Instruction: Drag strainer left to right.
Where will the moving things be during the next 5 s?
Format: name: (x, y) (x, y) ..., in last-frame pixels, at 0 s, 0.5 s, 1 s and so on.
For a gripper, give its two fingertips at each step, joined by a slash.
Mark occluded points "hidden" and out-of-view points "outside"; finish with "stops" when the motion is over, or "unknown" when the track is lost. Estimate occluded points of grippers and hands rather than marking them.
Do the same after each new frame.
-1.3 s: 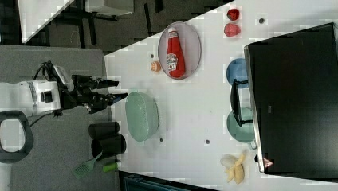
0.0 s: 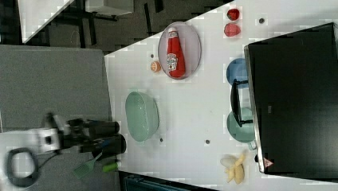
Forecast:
green oval strainer: (142, 116) (142, 116) (142, 116) (142, 116) (143, 117) (146, 119) (153, 117) (161, 115) (173, 113) (184, 110) (194, 111)
black robot gripper: (119, 126)/(120, 139) (124, 127)/(131, 143) (133, 119)/(138, 137) (141, 111)/(144, 131) (146, 107)/(149, 129) (149, 109)/(153, 131) (157, 106)/(160, 129) (166, 103)/(168, 126) (179, 99)/(181, 123) (192, 96)/(194, 121) (204, 95)/(205, 122)

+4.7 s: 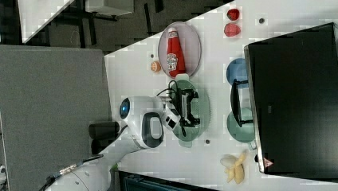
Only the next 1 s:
green oval strainer: (190, 111) (198, 111) (203, 113)
black robot gripper: (198, 95)/(200, 122) (208, 95)/(210, 121) (214, 98)/(216, 124)

